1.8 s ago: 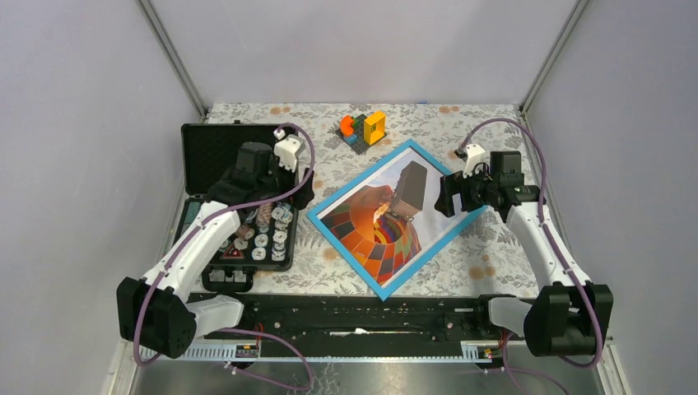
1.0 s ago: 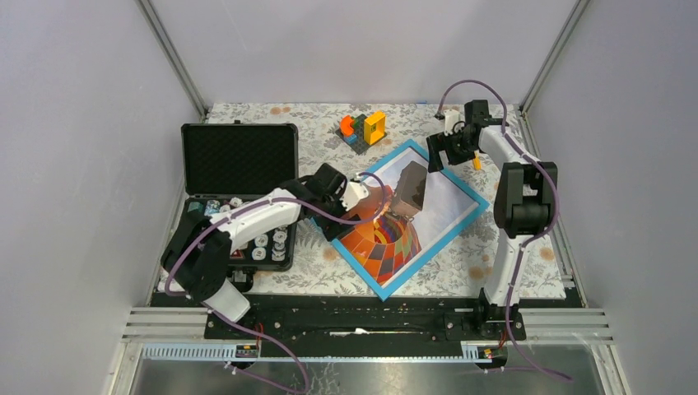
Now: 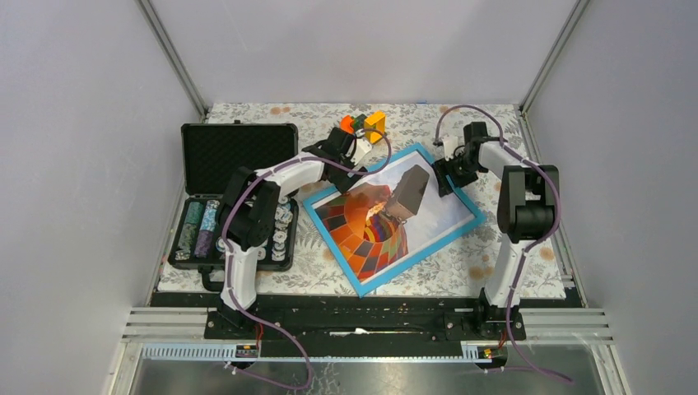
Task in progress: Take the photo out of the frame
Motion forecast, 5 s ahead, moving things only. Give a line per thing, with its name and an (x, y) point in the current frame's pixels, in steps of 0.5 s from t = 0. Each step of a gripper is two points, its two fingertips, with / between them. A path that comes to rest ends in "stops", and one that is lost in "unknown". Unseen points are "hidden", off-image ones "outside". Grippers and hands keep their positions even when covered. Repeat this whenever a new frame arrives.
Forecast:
blue picture frame with balloon photo: (392, 215) (379, 210) (378, 210) (378, 210) (378, 210) (383, 206) (391, 207) (389, 204) (387, 204) (391, 207) (393, 207)
toy brick model on grey baseplate: (362, 131) (362, 131) (362, 131) (362, 131) (362, 131) (362, 130) (368, 122) (373, 114) stops
robot's left gripper: (325, 166)/(343, 186) (338, 147)/(357, 165) (333, 176)/(347, 202) (320, 264)/(318, 285) (320, 268)/(319, 285) (315, 251)/(318, 267) (310, 225)/(319, 241) (314, 202)/(324, 217) (313, 193)/(324, 209) (323, 174)/(336, 190) (343, 178)/(361, 193)
robot's right gripper: (440, 196)/(456, 188) (439, 230)/(454, 221) (428, 170)/(445, 158) (403, 162)/(419, 152) (399, 164)/(415, 153) (405, 175)/(419, 163) (425, 193)/(440, 181) (424, 207)/(438, 195) (427, 230)/(442, 219) (424, 246)/(443, 238) (423, 217)/(445, 212)

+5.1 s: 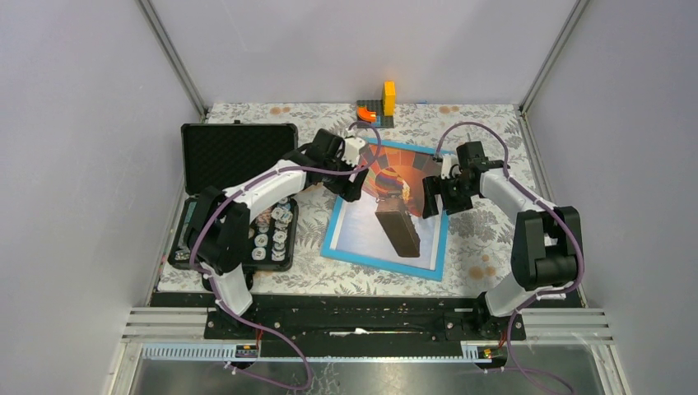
blue picture frame with balloon photo: (393, 207) (393, 207) (393, 207) (392, 209) (391, 209) (389, 208) (387, 208) (386, 205) (389, 198) (410, 186) (445, 177)
robot's left gripper: (340, 183)/(359, 196) (332, 192)/(350, 199) (331, 197)/(349, 204) (373, 227)/(380, 254) (384, 249)/(381, 280) (399, 253)/(398, 280) (400, 261)/(400, 267) (399, 257)/(400, 264) (405, 248)/(407, 256) (398, 215)/(416, 248) (353, 151)/(380, 165)
robot's right gripper: (424, 216)/(446, 213) (426, 211)/(446, 208) (438, 210)/(457, 210) (443, 206)/(446, 206) (444, 205)/(447, 205) (444, 201)/(447, 202) (432, 197)/(447, 201) (430, 197)/(450, 209) (428, 198)/(433, 203) (441, 176)/(446, 179) (464, 155)/(471, 156)

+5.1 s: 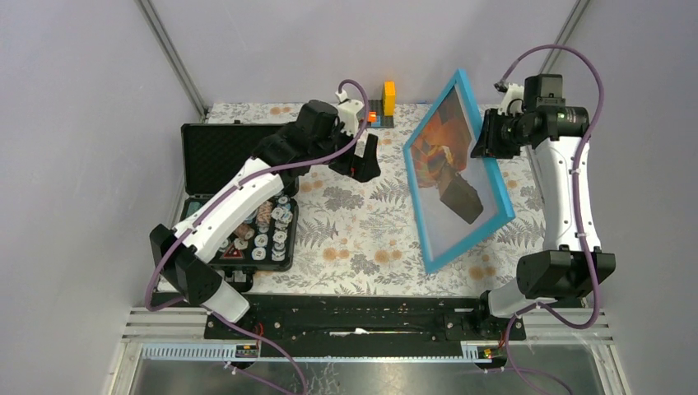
blue picture frame with balloon photo: (456, 175) (486, 178) (468, 179) (464, 170) (449, 172) (436, 173) (429, 173) (412, 182) (406, 199) (400, 208) (394, 217)
robot's left gripper: (353, 159)/(380, 172) (349, 171)/(374, 179) (362, 175)/(384, 178) (373, 167)/(393, 164) (387, 153)/(402, 143) (402, 129)/(417, 118) (391, 133)/(409, 120) (379, 144)/(395, 130) (362, 164)/(369, 159) (352, 191)/(356, 189) (348, 198)/(352, 195)
robot's right gripper: (472, 154)/(480, 155) (491, 154)/(499, 153) (473, 156)/(480, 155) (464, 149)/(472, 147) (449, 149)/(457, 148) (434, 150)/(441, 149) (417, 155)/(424, 151) (392, 171)/(403, 160) (366, 190)/(386, 162) (399, 178)/(420, 162) (438, 193)/(460, 192)

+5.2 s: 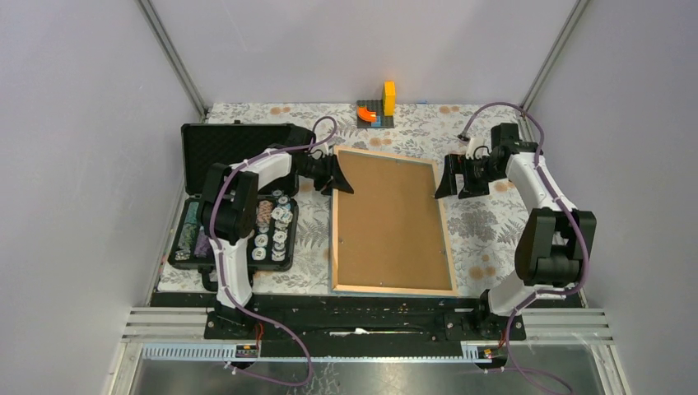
blue picture frame with balloon photo: (392, 222) (384, 216) (380, 212) stops
orange-handled screwdriver: (473, 154) (473, 154) hidden (473, 154) (473, 154) (474, 154) (460, 164) (434, 186) (408, 226) (399, 241) (399, 242)
robot's left gripper: (348, 194)/(352, 192) (326, 182)/(345, 176) (323, 153)/(349, 159) (311, 142)/(339, 156) (311, 149)/(339, 163) (313, 151)/(340, 165) (315, 152)/(342, 166) (336, 168)/(351, 197) (373, 221)/(368, 245) (365, 226)/(362, 241) (370, 211)/(365, 235)
robot's right gripper: (436, 196)/(458, 196) (436, 194)/(458, 195) (438, 187)/(461, 186) (457, 158)/(484, 155) (461, 154)/(484, 152) (466, 158)/(481, 156) (471, 166)/(472, 166) (421, 194)/(422, 194) (396, 231)/(396, 231) (394, 241)/(394, 241) (392, 245)/(392, 245)

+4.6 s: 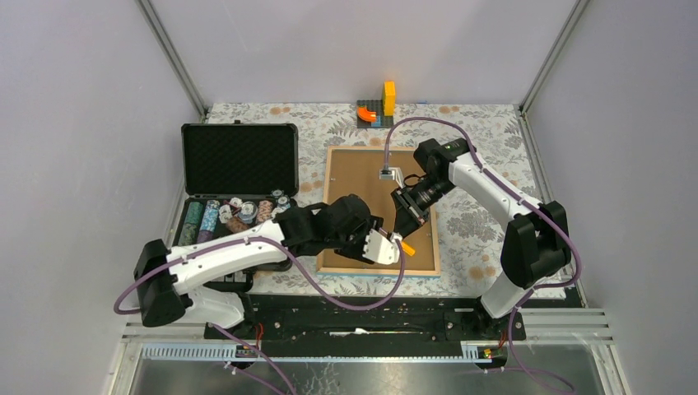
orange-handled screwdriver: (398, 241) (400, 243) (397, 228) (375, 185) (386, 188) (394, 197) (397, 202) (397, 208) (397, 212) (407, 210) (435, 210)
robot's left gripper: (364, 222)/(360, 243) (372, 215)/(366, 238) (368, 231)/(368, 231) (363, 203)/(363, 203) (378, 206)/(378, 206) (385, 217)/(385, 217) (387, 221)/(387, 221) (388, 226)/(388, 226) (387, 219)/(388, 230) (354, 190)/(366, 214) (332, 192)/(348, 215)
robot's right gripper: (394, 241)/(394, 241) (392, 246)/(392, 245) (391, 235)/(393, 231) (405, 191)/(420, 172) (397, 193)/(409, 180) (395, 197)/(401, 188) (395, 202)/(398, 197) (397, 206)/(399, 203) (398, 208)/(400, 205) (411, 206)/(414, 203) (428, 206)/(432, 203)

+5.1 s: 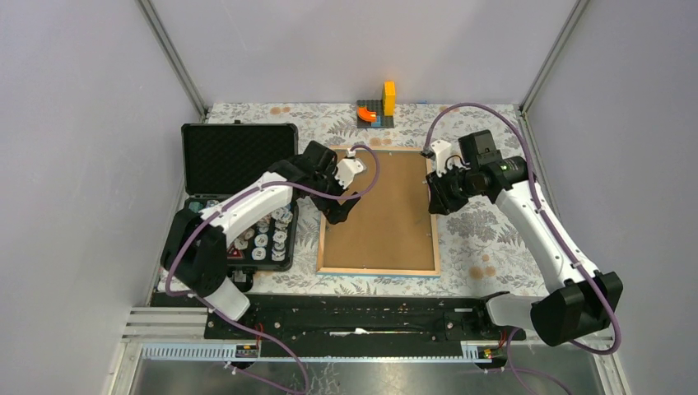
orange-handled screwdriver: (443, 210) (443, 214) (442, 213) (440, 213) (439, 214) (438, 215) (438, 218) (437, 220) (438, 225) (432, 221) (437, 226)
robot's left gripper: (329, 197)/(346, 219) (326, 202)/(342, 224) (326, 203)/(342, 224) (324, 202)/(341, 222) (324, 203)/(341, 222) (324, 203)/(341, 222) (324, 202)/(341, 221) (324, 201)/(341, 220) (324, 202)/(341, 221) (335, 199)/(346, 222) (335, 212)/(345, 234)
robot's right gripper: (430, 210)/(435, 207) (438, 217)/(443, 214) (439, 216)/(443, 213) (436, 214)/(441, 210) (435, 216)/(440, 213) (434, 218)/(438, 214) (433, 220)/(438, 216) (433, 223)/(437, 219) (437, 230)/(441, 227) (432, 219)/(436, 215) (436, 231)/(440, 227)

